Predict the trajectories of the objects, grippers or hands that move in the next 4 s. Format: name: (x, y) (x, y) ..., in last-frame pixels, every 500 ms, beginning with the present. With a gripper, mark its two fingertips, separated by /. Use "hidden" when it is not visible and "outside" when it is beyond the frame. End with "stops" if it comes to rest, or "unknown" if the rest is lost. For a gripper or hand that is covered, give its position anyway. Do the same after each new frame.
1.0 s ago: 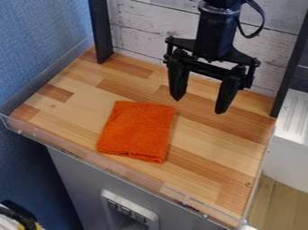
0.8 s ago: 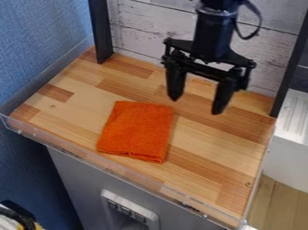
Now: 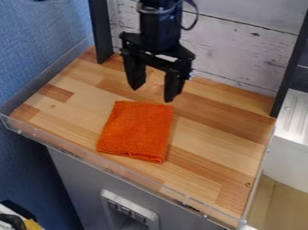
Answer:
orange folded cloth: (138, 131) (138, 131) (138, 131) (138, 131) (138, 131) (138, 131) (140, 127) (135, 119) (128, 113)
black robot gripper: (135, 89)/(167, 102) (126, 82)/(151, 93) (134, 94)/(139, 96) (127, 116)/(131, 118) (127, 122)/(132, 124) (127, 129)/(132, 131) (129, 127)/(134, 129) (123, 111)/(139, 116) (108, 87)/(135, 95)

